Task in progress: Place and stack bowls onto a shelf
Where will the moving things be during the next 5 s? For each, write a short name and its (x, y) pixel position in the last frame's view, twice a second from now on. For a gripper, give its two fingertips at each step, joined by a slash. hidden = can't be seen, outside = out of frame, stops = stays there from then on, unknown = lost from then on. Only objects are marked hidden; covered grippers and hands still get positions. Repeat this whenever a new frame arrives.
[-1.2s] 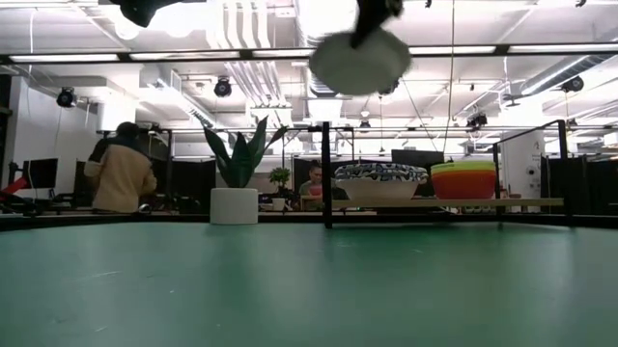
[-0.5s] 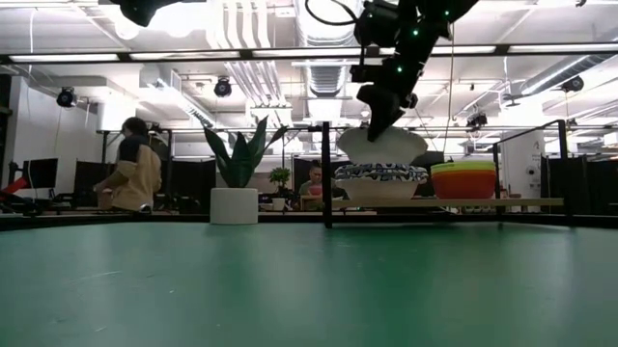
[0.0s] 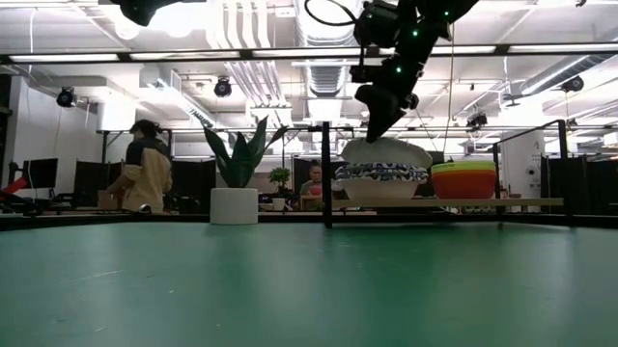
white bowl with blue patterned rim: (386, 158) (382, 173) stops
robot's left gripper: outside outside (184, 13)/(178, 6) (156, 38)/(149, 31) (145, 44)/(140, 38) (156, 77)/(152, 72) (161, 93)/(161, 90) stops
robot's right gripper: (369, 140)/(371, 139) (350, 110)/(352, 111) (365, 66)/(364, 70) (444, 34)/(439, 38) (495, 48)/(488, 52) (511, 78)/(505, 80) (498, 94)/(495, 96) stops

